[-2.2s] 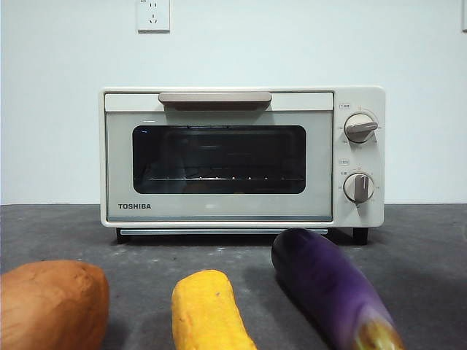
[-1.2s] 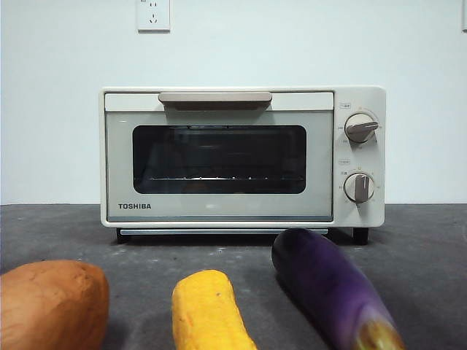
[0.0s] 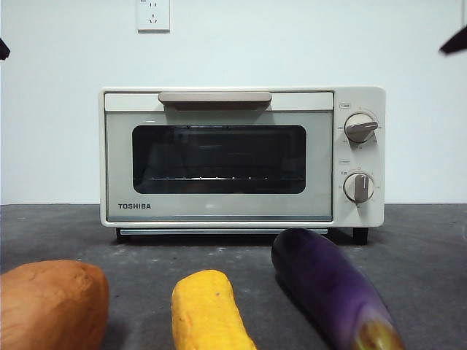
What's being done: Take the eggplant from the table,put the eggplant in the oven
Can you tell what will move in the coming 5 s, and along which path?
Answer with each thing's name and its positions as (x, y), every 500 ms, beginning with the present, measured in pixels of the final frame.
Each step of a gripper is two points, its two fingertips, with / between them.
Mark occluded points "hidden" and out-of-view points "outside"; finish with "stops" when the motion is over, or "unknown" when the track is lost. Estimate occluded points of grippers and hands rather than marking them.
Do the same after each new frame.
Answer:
purple eggplant: (336, 293) (336, 293) (336, 293) (365, 161) (418, 48) (449, 13) (430, 14) (346, 52) (257, 114) (229, 157) (231, 167)
oven door with glass window: (219, 156) (219, 156) (219, 156) (219, 156) (219, 156) (218, 156) (213, 199) (212, 231) (212, 235) stops
left gripper: (5, 59)/(9, 52) (6, 63)/(11, 56) (8, 65)/(13, 57) (75, 62)/(80, 56) (165, 78)/(169, 74) (205, 98)/(209, 95) (181, 120)/(187, 117) (99, 83)/(106, 79) outside outside outside
right gripper: (439, 50)/(444, 55) (354, 181)/(425, 212) (298, 281)/(371, 281) (323, 154)/(388, 148) outside outside outside (302, 56)/(337, 48) (238, 118)/(257, 112) (210, 164)/(220, 158) (200, 173)/(214, 166)

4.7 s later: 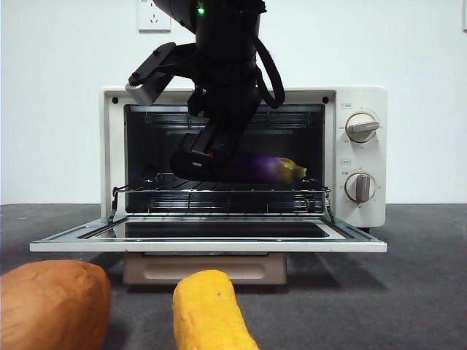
purple eggplant: (235, 167) (229, 168) (228, 167) (228, 167) (229, 165) (231, 159) (232, 155) (233, 160) stops
oven door with glass window: (212, 235) (212, 235) (212, 235) (212, 235) (214, 228) (217, 200) (220, 158) stops
left gripper: outside outside outside (42, 264)/(47, 258) (63, 262)/(66, 256) (80, 223)/(84, 218) (112, 159)/(114, 155) (120, 133)/(122, 130) (101, 86)/(105, 80) (80, 98)/(86, 91) (65, 94)/(72, 87)
right gripper: (212, 174)/(222, 168) (192, 173)/(209, 165) outside outside outside outside outside outside outside (368, 91)/(373, 99) (371, 87)/(375, 95)

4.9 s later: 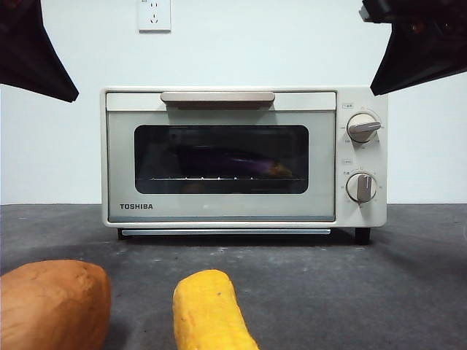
left gripper: (71, 102)/(78, 95) (20, 41)/(27, 34) outside outside outside outside outside outside outside outside outside
right gripper: (371, 87)/(375, 96) (371, 86)/(376, 93) (371, 86)/(376, 93) (369, 81)/(373, 89) (369, 79)/(373, 87) (370, 78)/(374, 86) (444, 28)/(449, 36) outside outside outside outside

